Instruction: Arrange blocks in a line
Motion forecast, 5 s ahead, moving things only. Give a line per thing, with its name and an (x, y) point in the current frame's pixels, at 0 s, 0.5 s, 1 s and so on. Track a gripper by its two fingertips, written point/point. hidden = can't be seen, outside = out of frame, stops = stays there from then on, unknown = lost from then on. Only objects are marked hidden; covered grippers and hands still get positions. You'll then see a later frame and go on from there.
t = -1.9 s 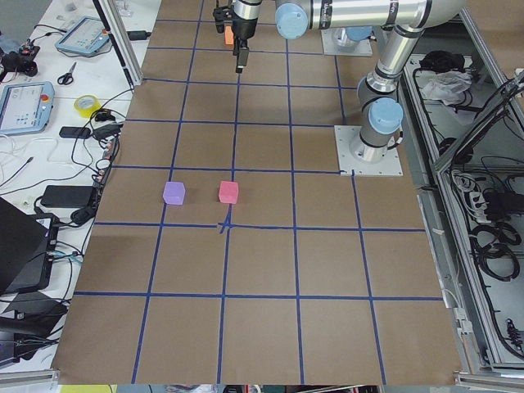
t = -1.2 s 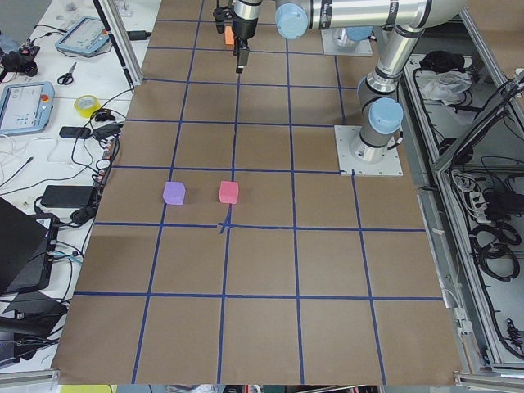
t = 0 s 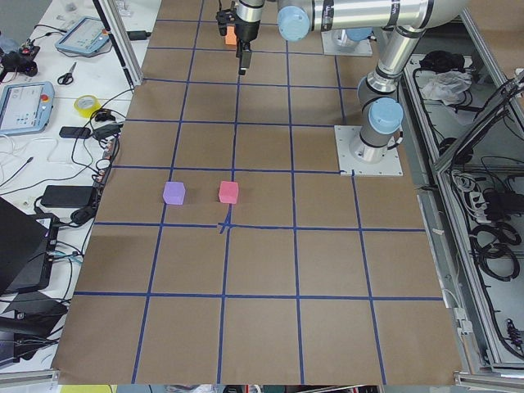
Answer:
robot's right gripper: outside outside outside outside outside outside (251, 2)/outside (245, 15)/(244, 4) (237, 30)/(237, 19) (231, 36)/(233, 25) (230, 40)/(232, 30)

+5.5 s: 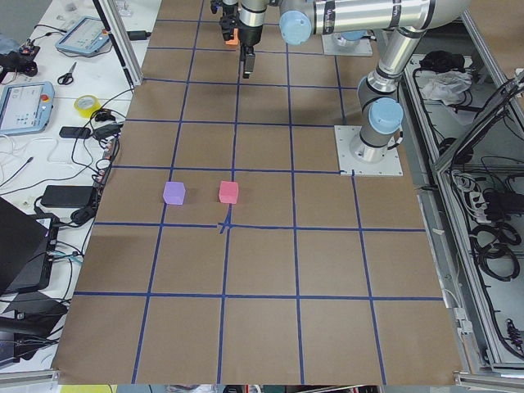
orange block: (232, 36) (230, 35) (224, 43) (216, 52) (213, 65) (216, 82) (216, 86) stops
robot's left gripper: (245, 79)/(242, 63) (245, 79)/(242, 63) (245, 79)/(242, 63) (245, 78)/(242, 63) (245, 78)/(242, 63) (245, 78)/(242, 62) (240, 77)/(237, 61) (227, 76)/(225, 60) (223, 76)/(221, 61) (216, 88)/(215, 73) (208, 93)/(208, 78)
robot's right gripper: (231, 43)/(233, 33) (230, 42)/(231, 36) (221, 34)/(222, 28) (215, 50)/(217, 43) (213, 76)/(214, 69) (217, 91)/(218, 84) (216, 95)/(217, 85) (212, 84)/(214, 71) (214, 42)/(216, 30) (236, 13)/(236, 2) (245, 5)/outside

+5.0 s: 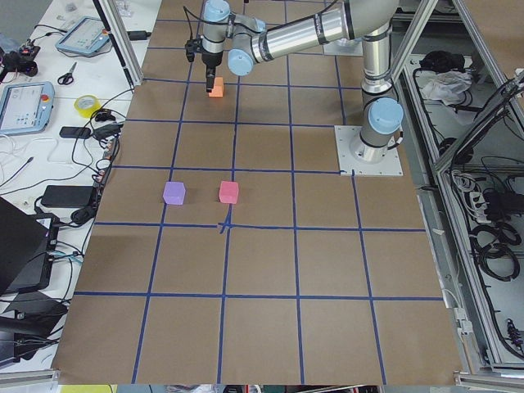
orange block: (215, 87) (215, 87) (215, 87) (211, 91) (204, 99) (196, 108) (191, 128) (186, 154) (186, 172) (190, 181) (195, 187)
robot's left gripper: (208, 93)/(208, 78) (209, 96)/(210, 81) (209, 91)/(208, 75) (216, 97)/(214, 81) (216, 100)/(215, 90) (201, 113)/(201, 105) (186, 143)/(187, 134) (184, 171)/(186, 161) (186, 185)/(188, 174) (191, 193)/(193, 181) (196, 197)/(197, 185)
robot's right gripper: (245, 5)/outside (248, 2)/outside outside outside stops

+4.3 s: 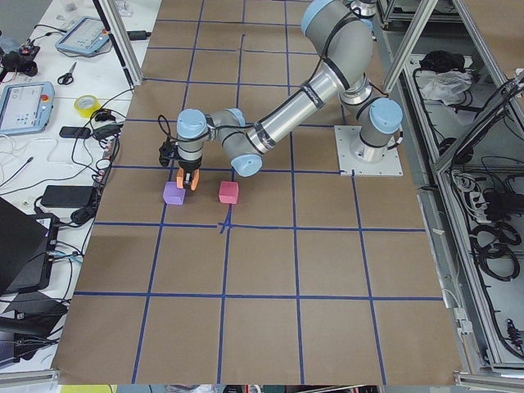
orange block: (187, 179) (193, 184) (197, 189) (200, 191) stops
robot's left gripper: (188, 190)/(190, 178) (193, 195)/(195, 184) (200, 199)/(201, 187) (203, 202)/(204, 190) (202, 203)/(204, 182) (200, 173)/(203, 154) (204, 125)/(206, 108) (212, 92)/(215, 78) (223, 70)/(226, 57) (230, 73)/(230, 58) (235, 73)/(234, 58)

